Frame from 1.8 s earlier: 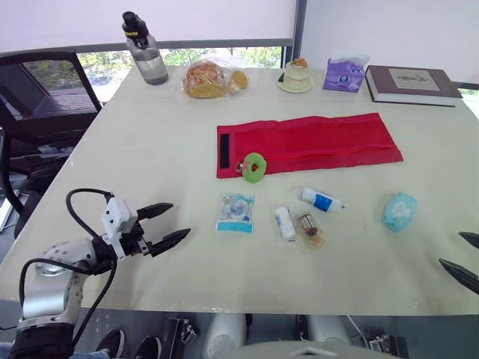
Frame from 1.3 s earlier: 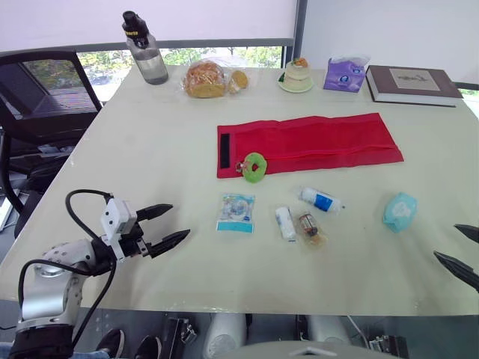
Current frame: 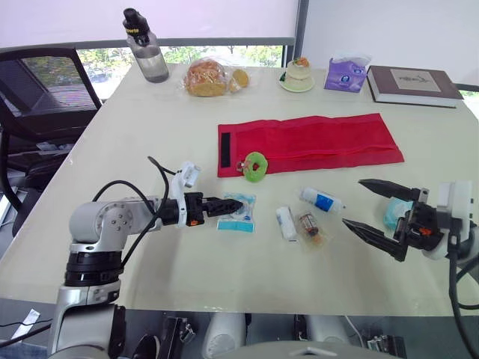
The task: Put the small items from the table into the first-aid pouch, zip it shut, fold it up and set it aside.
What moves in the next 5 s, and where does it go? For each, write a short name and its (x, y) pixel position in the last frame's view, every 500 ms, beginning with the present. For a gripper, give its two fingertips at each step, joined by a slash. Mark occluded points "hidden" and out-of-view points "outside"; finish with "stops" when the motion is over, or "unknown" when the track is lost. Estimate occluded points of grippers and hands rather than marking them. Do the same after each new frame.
clear packet with teal edges: (236, 213) (249, 218) (266, 156) (278, 151) (290, 147) (297, 150) (309, 156) (318, 155) (325, 152) stops
left gripper: (236, 201)/(243, 204) (243, 212)/(245, 214) (259, 153)/(260, 156) (272, 148)/(273, 150) (284, 142)/(286, 145) (259, 144)/(268, 149) (228, 151)/(246, 169) (246, 162)/(257, 194) (247, 153)/(260, 184) (237, 139)/(255, 165) (238, 136)/(250, 156)
right gripper: (358, 181)/(342, 219) (356, 182)/(340, 220) (335, 161)/(311, 183) (317, 156)/(302, 169) (298, 151)/(294, 155) (301, 154)/(298, 156) (312, 161)/(310, 163) (321, 159)/(319, 161) (328, 155)/(325, 157) stops

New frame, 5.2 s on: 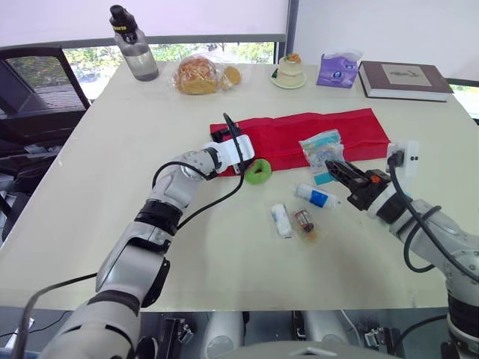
red first-aid pouch: (299, 141) (298, 140) (319, 143) (336, 146) (340, 147) (344, 149) (338, 151) (335, 153) stops
green donut zipper charm: (257, 171) (253, 168) (270, 173) (284, 179) (286, 183) (289, 186) (289, 191) (287, 190) (289, 192) stops
clear packet with teal edges: (324, 157) (325, 157) (321, 162) (313, 166) (303, 165) (293, 165) (289, 164) (283, 158) (283, 159) (282, 158) (280, 154)
left gripper: (239, 138)/(250, 153) (242, 142)/(249, 151) (263, 149)/(268, 154) (278, 153)/(282, 158) (281, 156)/(285, 160) (284, 158)/(287, 162) (281, 157)/(285, 161) (281, 156)/(284, 159) (282, 158)/(285, 161) stops
right gripper: (328, 160)/(325, 162) (328, 160)/(325, 162) (325, 165)/(322, 167) (316, 168)/(313, 170) (306, 165)/(303, 168) (295, 163)/(293, 166) (289, 162)/(287, 165) (296, 167)/(294, 170) (289, 168)/(287, 171) (283, 167)/(281, 170) (283, 161)/(281, 165)

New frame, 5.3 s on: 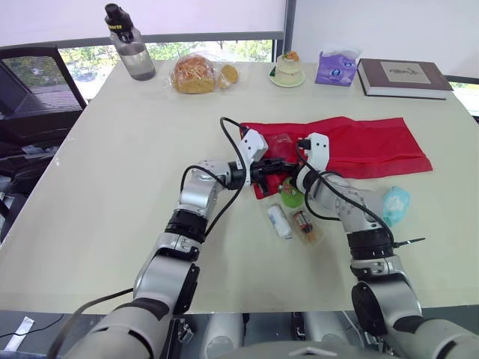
red first-aid pouch: (334, 152) (328, 153) (315, 155) (291, 159) (280, 161) (283, 161) (281, 159) (277, 152) (278, 152) (281, 152) (285, 153)
green donut zipper charm: (293, 192) (277, 190) (255, 188) (227, 190) (213, 193) (219, 194) (218, 193) (219, 191) (220, 191) stops
clear packet with teal edges: (278, 151) (268, 151) (251, 152) (227, 154) (215, 155) hidden hidden hidden hidden hidden hidden
left gripper: (284, 160)/(287, 163) (273, 160)/(276, 163) (257, 161)/(259, 163) (231, 163)/(234, 167) (220, 160)/(227, 171) (244, 145)/(254, 173) (268, 147)/(278, 172) (272, 152)/(277, 157) (276, 150)/(279, 154) (280, 150)/(283, 153) (285, 152)/(288, 155)
right gripper: (284, 158)/(281, 162) (302, 161)/(299, 164) (332, 164)/(325, 169) (382, 168)/(365, 187) (408, 172)/(387, 202) (393, 170)/(370, 202) (387, 168)/(361, 199) (394, 173)/(367, 203) (404, 172)/(378, 203) (373, 178)/(357, 209) (342, 186)/(339, 209)

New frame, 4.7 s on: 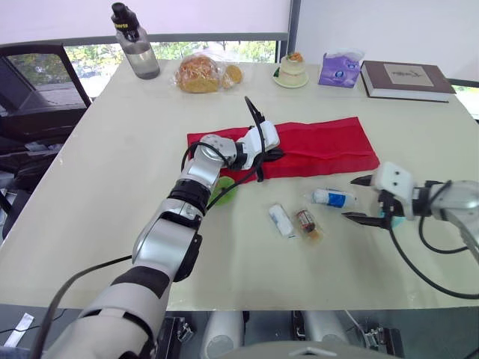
red first-aid pouch: (282, 153) (287, 154) (290, 155) (301, 161) (306, 161) (307, 161) (307, 161) (303, 160) (299, 159) (294, 159) (288, 158)
green donut zipper charm: (222, 191) (223, 191) (226, 192) (246, 207) (251, 209) (251, 209) (251, 209) (246, 208) (241, 206) (235, 205) (227, 204)
bandage roll with blue label: (334, 198) (334, 197) (329, 181) (321, 169) (310, 166) (313, 170) (313, 171) (307, 168) (299, 164) (291, 159) (284, 158)
left gripper: (282, 151)/(285, 154) (287, 153)/(290, 156) (291, 155)/(294, 158) (311, 159)/(314, 162) (314, 157)/(317, 160) (316, 161)/(319, 164) (315, 162)/(318, 165) (310, 160)/(313, 163) (303, 157)/(306, 160) (297, 155)/(300, 158) (289, 154)/(292, 157)
right gripper: (350, 182)/(341, 214) (337, 188)/(337, 206) (336, 179)/(334, 187) (326, 168)/(323, 174) (314, 163)/(311, 169) (336, 165)/(323, 178) (331, 178)/(326, 183) (350, 178)/(345, 184) (377, 175)/(368, 184) (403, 171)/(392, 184) (420, 171)/(409, 195)

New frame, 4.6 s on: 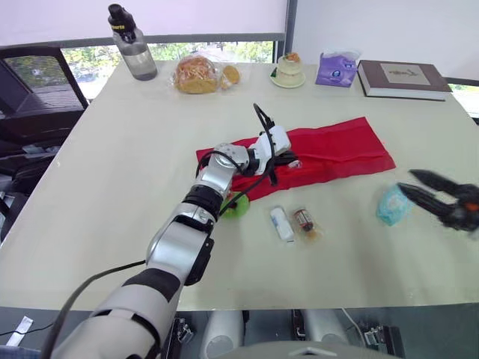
red first-aid pouch: (293, 159) (287, 158) (280, 157) (277, 157) (274, 157) (273, 157) (273, 158) (273, 158) (273, 158) (273, 158) (279, 158)
green donut zipper charm: (234, 205) (225, 204) (215, 202) (210, 201) (207, 201) (207, 201) (207, 201) (207, 201) (207, 201) (207, 201) (213, 201)
bandage roll with blue label: (290, 159) (282, 158) (275, 158) (271, 158) (270, 158) hidden hidden hidden hidden hidden hidden
white gauze roll: (282, 224) (282, 224) (282, 224) (282, 224) (282, 224) (280, 224) (282, 221) (285, 221) (287, 222) (305, 206) (319, 185)
small brown bottle in clear bag: (306, 224) (306, 224) (306, 224) (306, 224) (306, 224) (304, 219) (304, 214) (305, 212) (304, 215) stops
left gripper: (296, 154)/(299, 157) (287, 154)/(290, 157) (279, 153)/(282, 156) (275, 156)/(278, 159) (274, 159)/(277, 162) (273, 162)/(276, 165) (274, 163)/(277, 166) (274, 163)/(277, 166) (273, 163)/(276, 166) (275, 163)/(278, 166) (282, 164)/(285, 167)
right gripper: (409, 171)/(397, 184) (423, 171)/(412, 198) (437, 172)/(427, 212) (341, 197)/(332, 238) (302, 220)/(288, 253) (292, 221)/(275, 250) (294, 218)/(281, 237) (298, 220)/(288, 231) (303, 222)/(294, 232) (319, 208)/(311, 217) (329, 188)/(323, 195)

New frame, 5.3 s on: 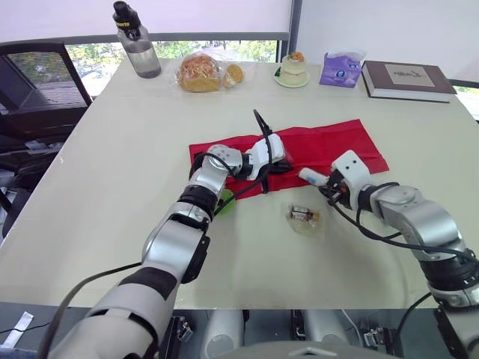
red first-aid pouch: (287, 159) (280, 159) (285, 161) (286, 161) (287, 162) (291, 162) (296, 163) (297, 164) (298, 164) (298, 164) (291, 163)
green donut zipper charm: (220, 202) (226, 210) (230, 212) (230, 212) (231, 212) (236, 214) (240, 215) (241, 215) (241, 215) (241, 215) (232, 214)
white gauze roll: (316, 179) (308, 170) (316, 174) (319, 176) (321, 175) (313, 166) (307, 160) (305, 159) (303, 157) (299, 151) (291, 151)
left gripper: (290, 165)/(293, 168) (290, 164)/(293, 167) (293, 166)/(296, 169) (294, 166)/(297, 169) (294, 166)/(297, 169) (300, 166)/(303, 169) (305, 166)/(308, 169) (307, 166)/(310, 169) (307, 165)/(310, 168) (306, 165)/(309, 168) (295, 163)/(298, 166)
right gripper: (324, 181)/(319, 188) (316, 170)/(312, 176) (323, 174)/(319, 180) (324, 178)/(318, 184) (326, 177)/(320, 183) (319, 167)/(314, 172) (313, 160)/(308, 168) (314, 163)/(309, 170) (316, 169)/(312, 172) (306, 163)/(303, 166) (342, 174)/(339, 177)

